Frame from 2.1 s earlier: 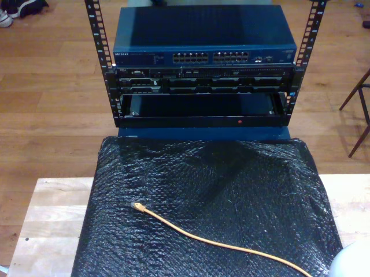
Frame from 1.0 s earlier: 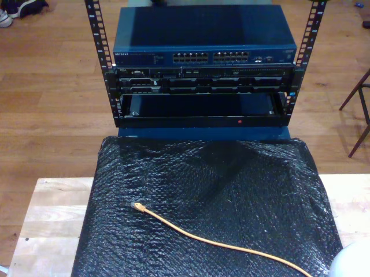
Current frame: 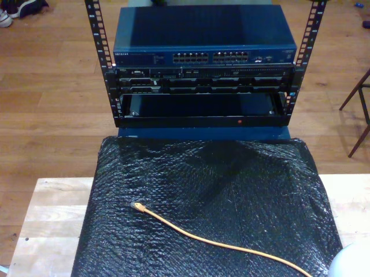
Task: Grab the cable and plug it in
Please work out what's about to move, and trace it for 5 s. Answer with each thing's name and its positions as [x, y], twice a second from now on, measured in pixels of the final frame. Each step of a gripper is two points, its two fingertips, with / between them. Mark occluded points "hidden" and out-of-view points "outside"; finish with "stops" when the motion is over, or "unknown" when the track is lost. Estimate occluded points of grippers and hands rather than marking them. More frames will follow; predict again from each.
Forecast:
robot's left gripper: outside outside outside outside outside [21, 254]/outside [26, 253]/outside [33, 253]/outside [32, 256]/outside [30, 250]/outside [31, 250]/outside
robot's right gripper: outside outside outside outside outside outside [328, 163]/[334, 130] [249, 180]/[254, 150] [194, 189]/[206, 161] [153, 208]/[171, 180] [142, 219]/[161, 191]

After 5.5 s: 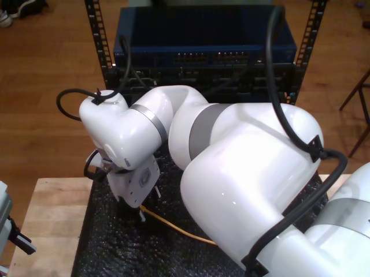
orange ethernet cable: [219, 244] [219, 244] [219, 244] [219, 244] [219, 244] [219, 242] [231, 228] [256, 209] [283, 200] [297, 202] [292, 200]
robot's left gripper: [31, 251]/outside [31, 251]/outside [31, 251]/outside [31, 251]/outside [31, 251]/outside [32, 251]/outside [32, 251]/outside [60, 229]/[48, 265] [144, 176]/[133, 210] [197, 134]/[193, 163] [205, 121]/[198, 153]
robot's right gripper: [143, 218]/[158, 195] [148, 211]/[159, 193] [147, 212]/[157, 195] [142, 212]/[152, 197] [141, 212]/[149, 201] [146, 210]/[149, 206] [137, 180]/[138, 175] [161, 154]/[161, 149] [221, 150]/[221, 145] [240, 152]/[240, 146] [240, 141]/[241, 136]

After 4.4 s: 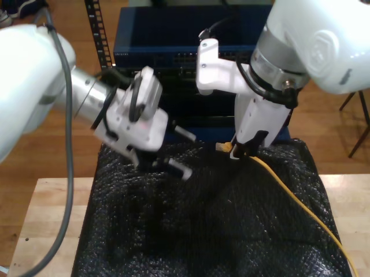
orange ethernet cable: [298, 202] [293, 200] [286, 198] [282, 198] [277, 200] [277, 199] [280, 198] [279, 198] [281, 197] [282, 192] [283, 188]
robot's left gripper: [192, 147]/[187, 177] [202, 119]/[197, 150] [208, 126]/[199, 159] [211, 131]/[203, 158] [212, 131]/[206, 154] [212, 137]/[208, 153] [212, 142]/[209, 153] [212, 142]/[211, 149] [207, 139]/[206, 143] [205, 133]/[204, 137] [206, 127]/[205, 129]
robot's right gripper: [239, 153]/[238, 147] [243, 141]/[243, 135] [235, 139]/[235, 133] [231, 142]/[232, 136] [227, 146]/[227, 141] [227, 145]/[227, 140] [227, 145]/[227, 140] [226, 146]/[226, 141] [226, 147]/[226, 142] [229, 152]/[227, 116] [241, 135]/[232, 87]

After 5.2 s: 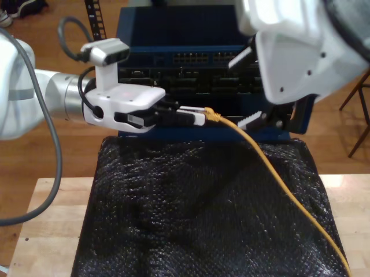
orange ethernet cable: [283, 186] [274, 179] [268, 178] [262, 177] [266, 173] [265, 174] [263, 175] [266, 175] [271, 173] [275, 170] [283, 168]
robot's left gripper: [202, 123]/[200, 125] [190, 113]/[187, 115] [183, 103]/[179, 103] [179, 106]/[174, 106] [175, 103]/[171, 103] [176, 104]/[171, 104] [174, 104]/[170, 104] [174, 105]/[169, 105] [174, 105]/[169, 105] [174, 105]/[169, 105] [174, 105]/[162, 104]
robot's right gripper: [247, 125]/[238, 70] [217, 122]/[207, 59] [207, 129]/[195, 65] [200, 120]/[193, 57] [199, 110]/[194, 62] [194, 110]/[189, 74] [191, 110]/[188, 81] [190, 109]/[187, 84] [188, 106]/[186, 85] [186, 103]/[184, 89] [187, 95]/[186, 87]

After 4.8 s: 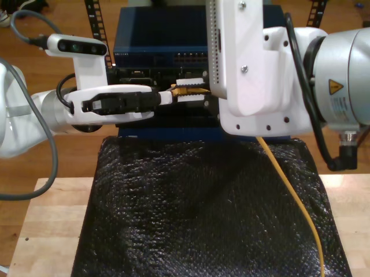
orange ethernet cable: [278, 168] [289, 166] [301, 164] [314, 168] [330, 182] [337, 189] [334, 194] [330, 197] [325, 195] [319, 191] [315, 183]
robot's left gripper: [174, 105]/[169, 105] [180, 88]/[138, 90] [154, 63]/[123, 66] [129, 78]/[118, 86] [49, 153]/[43, 177] outside outside outside outside outside outside
robot's right gripper: [187, 95]/[186, 87] [187, 93]/[186, 85] [203, 71]/[204, 63] [261, 87]/[263, 82] [284, 115]/[285, 111] [285, 132]/[286, 128] [283, 149]/[284, 145] [282, 151]/[283, 147] [279, 153]/[280, 150] [268, 144]/[269, 141] [255, 135]/[255, 130]

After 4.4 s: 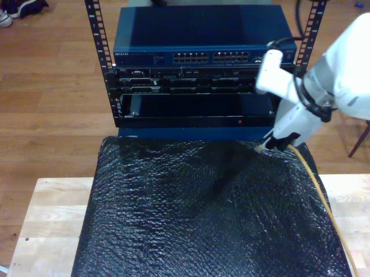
orange ethernet cable: [320, 192] [316, 184] [312, 177] [310, 174] [312, 177] [312, 179] [312, 179] [311, 175] [309, 171] [307, 169] [304, 166]
robot's right gripper: [274, 146]/[275, 142] [253, 129]/[254, 124] [259, 115]/[259, 110] [258, 103]/[258, 98] [255, 113]/[255, 108] [247, 111]/[247, 106] [248, 98]/[248, 94] [266, 85]/[267, 81] [258, 80]/[259, 76] [258, 71]/[259, 68] [265, 67]/[265, 63]

